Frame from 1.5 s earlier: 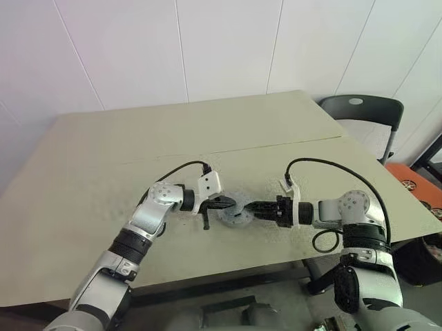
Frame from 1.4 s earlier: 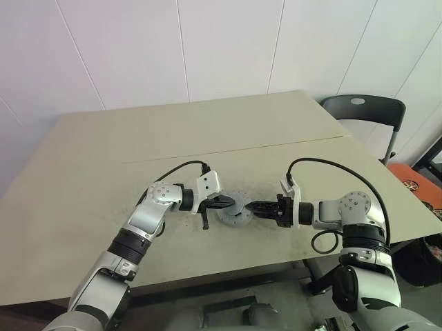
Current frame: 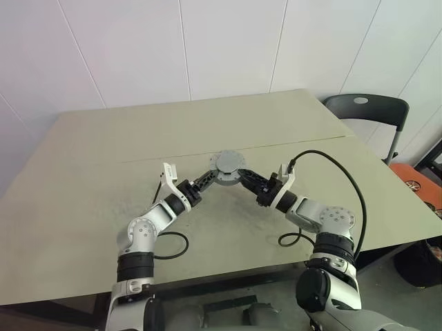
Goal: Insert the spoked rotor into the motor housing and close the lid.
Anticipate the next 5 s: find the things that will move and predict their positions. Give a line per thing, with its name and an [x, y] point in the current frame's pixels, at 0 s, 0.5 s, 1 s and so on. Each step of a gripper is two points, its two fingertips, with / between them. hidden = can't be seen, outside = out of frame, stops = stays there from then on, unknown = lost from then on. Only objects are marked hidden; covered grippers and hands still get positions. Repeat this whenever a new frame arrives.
gray round motor housing with lid: [228, 168] [227, 165] [224, 165] [217, 160] [194, 158] [170, 165] [146, 173] [130, 177] stops
left gripper: [218, 170]/[217, 174] [224, 164]/[221, 171] [225, 157]/[222, 168] [219, 151]/[216, 163] [196, 148]/[195, 160] [172, 155]/[173, 166] [148, 161]/[152, 172] [131, 163]/[139, 175] [119, 169]/[134, 179] [157, 143]/[180, 142] [186, 160]/[204, 175]
right gripper: [238, 170]/[238, 177] [237, 168]/[238, 176] [233, 168]/[235, 176] [232, 165]/[233, 175] [233, 161]/[233, 172] [232, 161]/[232, 172] [231, 162]/[232, 172] [230, 163]/[231, 173] [229, 164]/[231, 174] [240, 159]/[243, 163] [264, 159]/[247, 173]

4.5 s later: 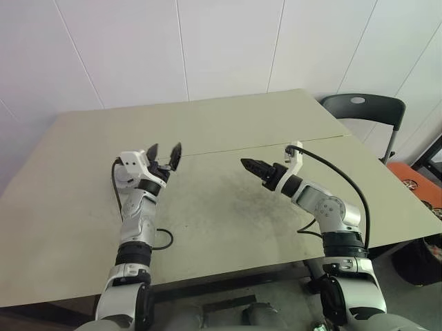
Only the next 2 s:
left gripper: [157, 143]/[180, 142] [186, 160]/[204, 175] [192, 177]/[209, 197] [192, 181]/[209, 203] [193, 185]/[209, 206]
right gripper: [240, 159]/[243, 163] [264, 159]/[247, 173] [267, 168]/[250, 187] stops

